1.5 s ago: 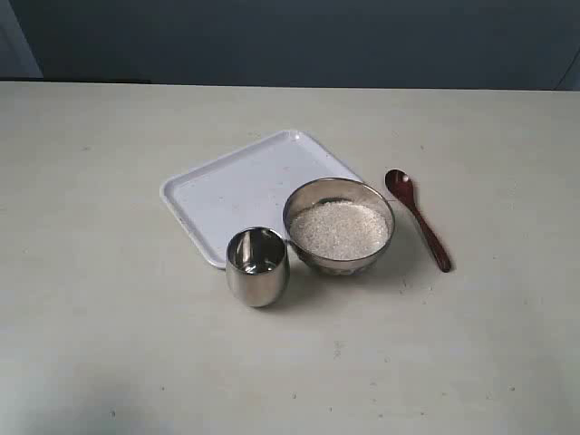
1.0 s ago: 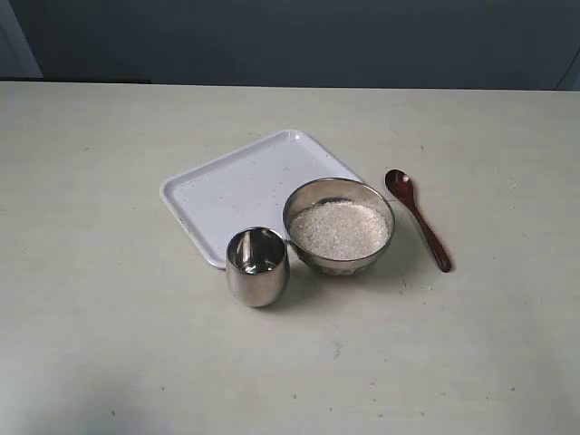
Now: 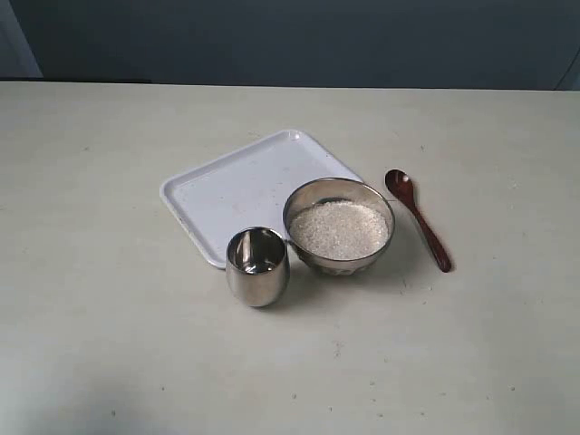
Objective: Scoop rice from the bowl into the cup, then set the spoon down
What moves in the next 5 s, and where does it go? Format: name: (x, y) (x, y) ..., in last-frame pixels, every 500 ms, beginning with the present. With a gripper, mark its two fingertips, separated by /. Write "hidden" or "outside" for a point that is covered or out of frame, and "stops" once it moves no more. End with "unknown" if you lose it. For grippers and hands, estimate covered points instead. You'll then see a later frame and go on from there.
dark red wooden spoon: (418, 217) (418, 217) (418, 217) (418, 217) (418, 217) (422, 211) (431, 196) (441, 180) (433, 179) (398, 194) (370, 204)
black robot gripper: outside outside outside (440, 235)/(484, 227) (438, 251)/(474, 244) (445, 261)/(469, 254) (466, 244)/(488, 238) (488, 227)/(506, 222) (491, 221)/(505, 216) (458, 224)/(467, 217) (432, 227)/(437, 218)

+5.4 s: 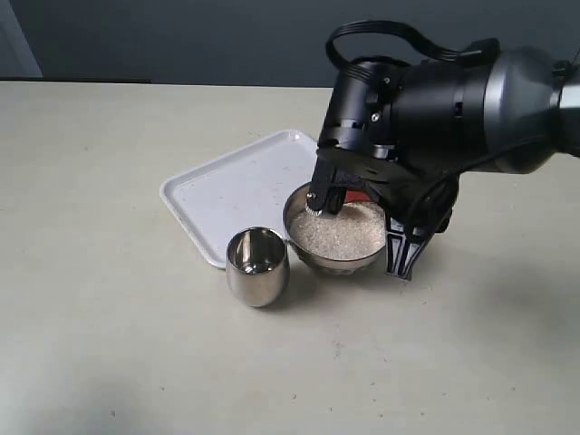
dark red wooden spoon: (370, 199) (382, 217) (382, 229) (380, 237) (375, 242) (371, 244) (369, 240) (361, 231) (339, 231) (317, 244) (309, 247)
black robot gripper: (433, 223)/(438, 214) (451, 240)/(456, 231) (452, 253)/(457, 244) (448, 265)/(454, 256) (442, 276)/(450, 267) (439, 285)/(447, 276) (437, 284)/(446, 276) (428, 279)/(437, 271) (404, 282)/(413, 274) (382, 293)/(390, 284) (373, 291)/(380, 282)

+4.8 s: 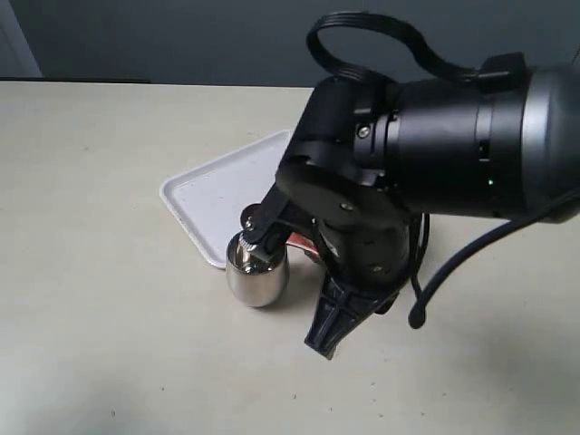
dark red wooden spoon: (310, 247) (307, 247) (304, 247) (305, 248) (306, 248) (307, 245) (309, 240) (314, 230) (315, 227) (314, 225) (311, 217)
black robot gripper: (373, 291)/(381, 282) (372, 290)/(379, 281) (371, 290)/(378, 281) (372, 291)/(379, 282) (376, 284)/(382, 275) (381, 271)/(386, 261) (386, 258)/(389, 249) (391, 247)/(393, 238) (394, 240)/(395, 231) (395, 235)/(396, 226) (391, 225)/(391, 216)

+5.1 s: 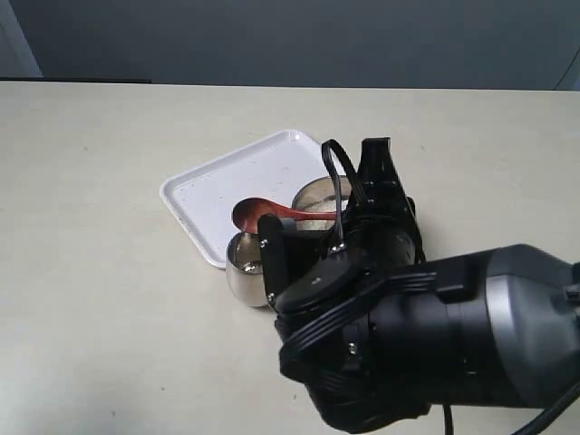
dark red wooden spoon: (310, 216) (259, 147) (227, 142) (211, 152) (232, 158) (241, 167) (251, 175) (258, 182) stops
black robot gripper: (390, 223)/(391, 214) (332, 171)/(334, 162) (293, 173)/(297, 164) (271, 185)/(275, 177) (293, 184)/(299, 174) (324, 165)/(335, 146) (354, 146)/(370, 118) (399, 125)/(423, 90) (512, 94)/(549, 65) outside outside

